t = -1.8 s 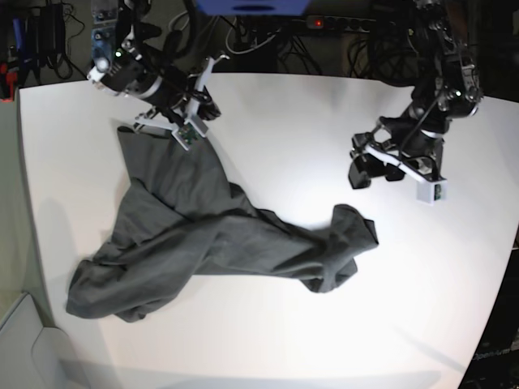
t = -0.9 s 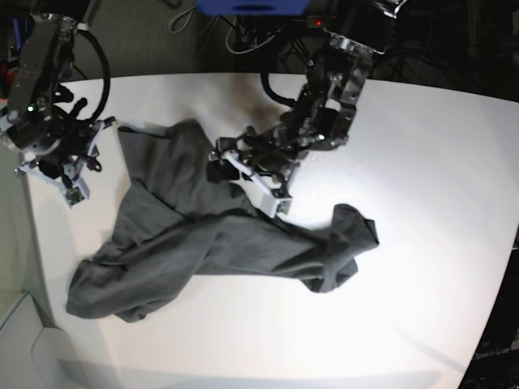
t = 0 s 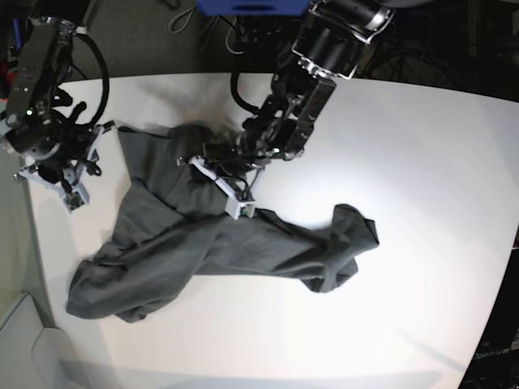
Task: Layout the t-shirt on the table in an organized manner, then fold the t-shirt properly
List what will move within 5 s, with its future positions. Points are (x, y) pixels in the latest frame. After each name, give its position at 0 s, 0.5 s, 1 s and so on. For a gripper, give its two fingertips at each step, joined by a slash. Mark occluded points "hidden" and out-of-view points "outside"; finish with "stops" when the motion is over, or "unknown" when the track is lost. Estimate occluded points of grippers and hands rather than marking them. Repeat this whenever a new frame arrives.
dark grey t-shirt: (203, 237) (210, 230) (212, 229) (214, 227) (219, 225) (239, 217) (259, 209) (273, 204) (290, 207) (295, 205) (300, 203)
robot's left gripper: (200, 179)/(198, 179) (227, 178)/(225, 178) (230, 163)/(228, 163) (232, 164)/(230, 164) (240, 164)/(239, 164) (274, 166)/(272, 166) (362, 190)/(360, 190) (420, 199)/(418, 199) (472, 208)/(470, 209) (470, 211)/(469, 212) (473, 207)/(459, 213)
robot's right gripper: (96, 167)/(82, 174) (149, 178)/(136, 186) (174, 170)/(148, 186) (193, 170)/(169, 183) (180, 191)/(165, 198) (157, 199)/(155, 200) (119, 194)/(117, 195) (67, 196)/(64, 196) (44, 234)/(43, 235) (77, 234)/(75, 235) (119, 215)/(99, 224)

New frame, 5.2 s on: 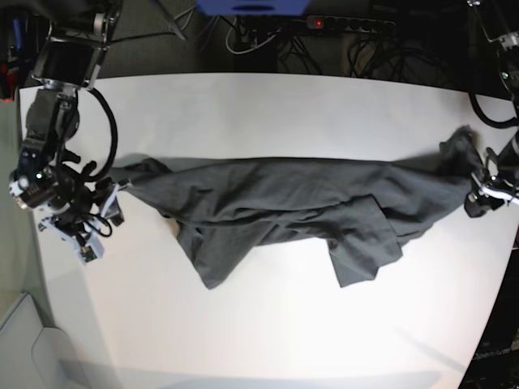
dark grey t-shirt: (302, 203) (302, 203) (302, 203) (302, 203) (302, 203) (307, 208) (316, 227) (319, 244) (320, 249) stops
robot's left gripper: (484, 206)/(471, 214) (450, 232)/(425, 251) (395, 216)/(363, 233) (387, 205)/(358, 225) (364, 219)/(352, 227) (348, 240)/(347, 241) (365, 345)/(364, 345) outside outside (393, 350)/(369, 355) (427, 242)/(406, 249)
robot's right gripper: (123, 217)/(103, 226) (123, 209)/(103, 218) (113, 208)/(93, 217) (114, 208)/(94, 217) (115, 202)/(95, 211) (112, 194)/(93, 204) (113, 195)/(93, 205) (114, 189)/(95, 199) (115, 181)/(95, 191) (116, 176)/(97, 185) (131, 182)/(112, 192)

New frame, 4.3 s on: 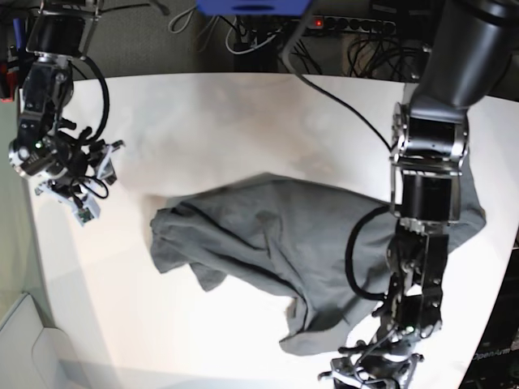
dark grey t-shirt: (319, 249) (319, 249) (319, 249) (319, 249) (319, 249) (319, 249) (319, 249) (330, 256) (342, 260) (345, 260) (345, 259)
robot's left gripper: outside (429, 285)/(408, 293) (443, 220)/(422, 229) (444, 194)/(425, 204) (460, 180)/(443, 192) (460, 180)/(443, 192) (460, 180)/(443, 192) (460, 176)/(444, 188) (467, 171)/(450, 182) (469, 165)/(452, 175) (469, 164)/(452, 175)
robot's right gripper: (116, 176)/(97, 185) (119, 185)/(100, 194) (139, 181)/(120, 192) (148, 182)/(129, 194) (173, 209)/(146, 225) (175, 219)/(148, 233) (177, 218)/(166, 223) (174, 311)/(172, 312) (228, 360)/(226, 361) (274, 339)/(268, 342) (274, 320)/(252, 332)

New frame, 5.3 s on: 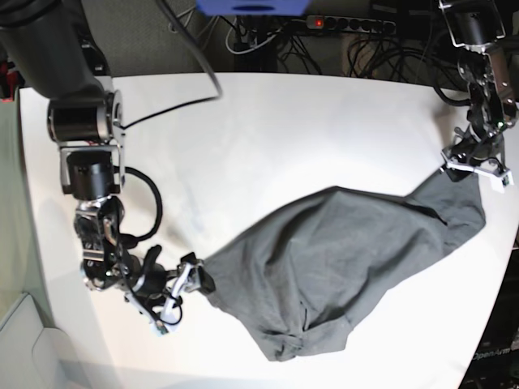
dark grey t-shirt: (345, 258) (350, 252) (356, 247) (367, 241) (368, 240) (374, 239) (372, 239) stops
robot's left gripper: (469, 163)/(452, 174) (469, 159)/(452, 170) (513, 143)/(496, 154) (515, 145)/(499, 155) (513, 145)/(496, 156) (506, 151)/(489, 162) (506, 146)/(490, 157) stops
robot's right gripper: (214, 285)/(186, 298) (215, 281)/(188, 287) (215, 286)/(187, 291) (246, 250)/(219, 257) (243, 239)/(241, 240) (241, 295)/(238, 297) (308, 264)/(307, 267) (326, 262)/(315, 282) (306, 251)/(292, 277) (319, 233)/(305, 254) (303, 255)/(284, 271)

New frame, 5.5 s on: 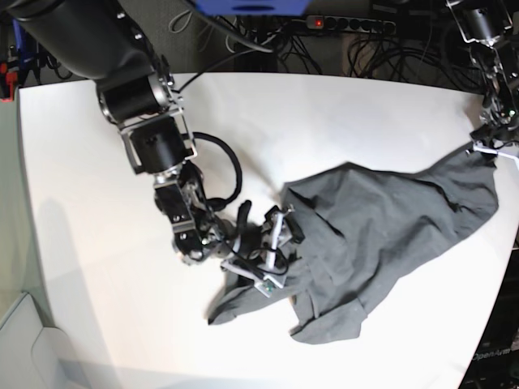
dark grey t-shirt: (369, 240) (368, 240) (364, 240) (360, 240) (360, 240) (360, 240) (360, 238) (359, 236) (349, 228) stops
robot's left gripper: (503, 147)/(486, 158) (503, 147)/(487, 158) (503, 146)/(487, 158) (502, 148)/(485, 159) (508, 189)/(490, 200) (506, 199)/(485, 210) (506, 183)/(486, 194) (513, 178)/(494, 190) (512, 188)/(493, 200) (476, 218)/(456, 229) (443, 203)/(424, 212)
robot's right gripper: (301, 235)/(282, 250) (304, 236)/(294, 244) (286, 239)/(285, 240) (194, 225)/(192, 225) (245, 254)/(223, 267) (276, 259)/(255, 268) (290, 240)/(269, 247) (285, 242)/(283, 242) (249, 222)/(248, 223) (198, 210)/(195, 211) (241, 236)/(221, 242)

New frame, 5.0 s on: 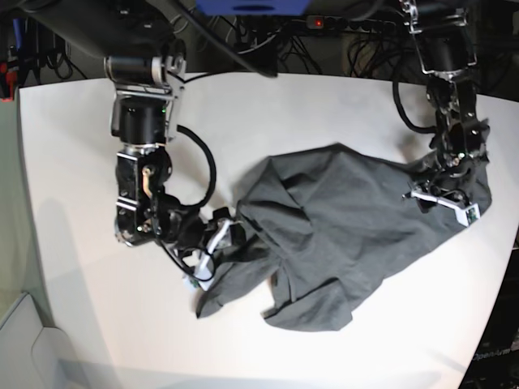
dark grey t-shirt: (348, 227) (348, 227) (348, 227) (348, 229) (315, 221) (308, 204) (307, 200) (307, 196) (308, 189) (320, 182) (332, 178)
robot's left gripper: (443, 202)/(423, 211) (442, 199)/(423, 208) (442, 198)/(423, 207) (443, 197)/(423, 206) (442, 198)/(422, 207) (443, 197)/(424, 206) (444, 195)/(425, 204) (444, 225)/(423, 234) (390, 241)/(370, 248) (438, 209)/(418, 217) (459, 188)/(440, 197)
robot's right gripper: (243, 236)/(223, 241) (271, 226)/(251, 234) (271, 217)/(263, 220) (240, 233)/(238, 234) (170, 167)/(168, 167) (193, 111)/(171, 117) (196, 208)/(194, 209) (219, 173)/(218, 173) (175, 145)/(174, 145) (168, 142)/(167, 143) (228, 203)/(226, 203)

